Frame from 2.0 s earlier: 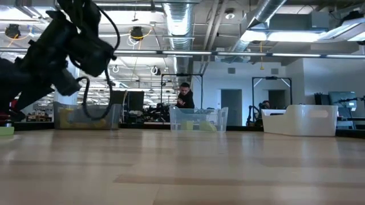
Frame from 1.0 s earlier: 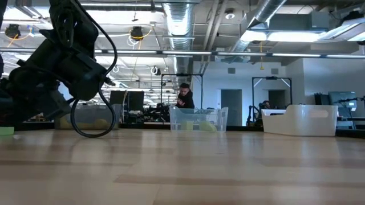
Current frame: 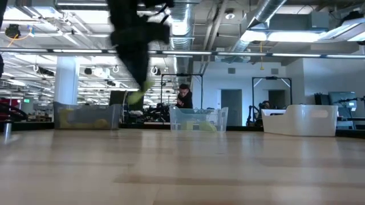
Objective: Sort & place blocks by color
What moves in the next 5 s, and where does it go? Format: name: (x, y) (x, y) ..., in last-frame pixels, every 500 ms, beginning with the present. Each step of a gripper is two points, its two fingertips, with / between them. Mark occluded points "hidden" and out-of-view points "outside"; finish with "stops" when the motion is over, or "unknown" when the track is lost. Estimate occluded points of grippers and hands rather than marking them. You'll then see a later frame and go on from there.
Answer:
green rectangular block: (140, 92) (200, 75) (194, 91) (192, 104) (193, 116) (193, 127) stops
robot's left gripper: (137, 94)/(135, 95) (199, 70)/(203, 68) (193, 93)/(197, 90) (188, 87)/(196, 84) (175, 72)/(179, 68) (103, 27)/(90, 12) outside outside outside outside (103, 5)/outside

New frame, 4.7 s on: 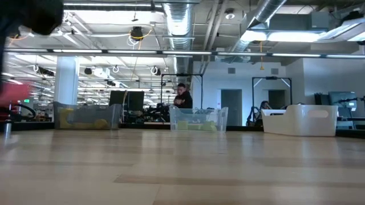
red block: (11, 93) hidden hidden hidden hidden hidden hidden hidden hidden (242, 39) (278, 82)
robot's left gripper: outside outside outside outside outside outside outside outside outside (146, 28)/(149, 7) (135, 8)/outside
robot's right gripper: outside outside outside outside outside outside outside outside outside (244, 29)/(242, 31) (282, 84)/(284, 83)

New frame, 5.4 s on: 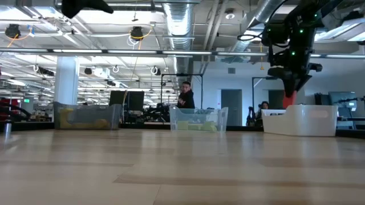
robot's left gripper: (114, 12)/outside (109, 4)/outside (106, 8)/outside (106, 28)/(106, 9) (111, 30)/(110, 10) (113, 29)/(111, 9) (115, 31)/(114, 11) (116, 30)/(116, 10) (117, 30)/(116, 13) stops
robot's right gripper: (287, 96)/(291, 95) (284, 97)/(295, 94) (267, 72)/(278, 77) (345, 48)/(360, 66) outside outside outside outside outside outside outside

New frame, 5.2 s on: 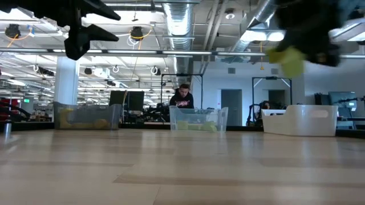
chunky green block: (287, 60) (228, 75) (203, 100) (194, 122) (189, 126) stops
robot's left gripper: (118, 37)/(120, 20) (119, 40)/(121, 23) (124, 31)/(127, 13) (126, 22)/(127, 4) (113, 9)/outside outside outside outside (92, 3)/outside (95, 24)/(95, 24) (96, 28)/(96, 28)
robot's right gripper: (284, 51)/(288, 62) (216, 64)/(219, 70) (197, 90)/(201, 93) (195, 92)/(205, 98) (196, 48)/(204, 58) outside/(209, 12) outside outside (266, 16)/(265, 17) (275, 48)/(275, 48) (284, 35)/(284, 35)

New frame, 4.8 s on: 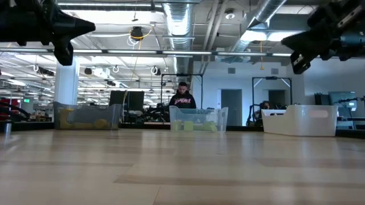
robot's left gripper: (95, 27)/(95, 27) (97, 34)/(97, 34) (96, 48)/(96, 48) (97, 51)/(97, 51) stops
robot's right gripper: (281, 42)/(281, 42) (284, 47)/(284, 47) (289, 52)/(289, 52) (285, 63)/(284, 63) (284, 67)/(283, 67) stops

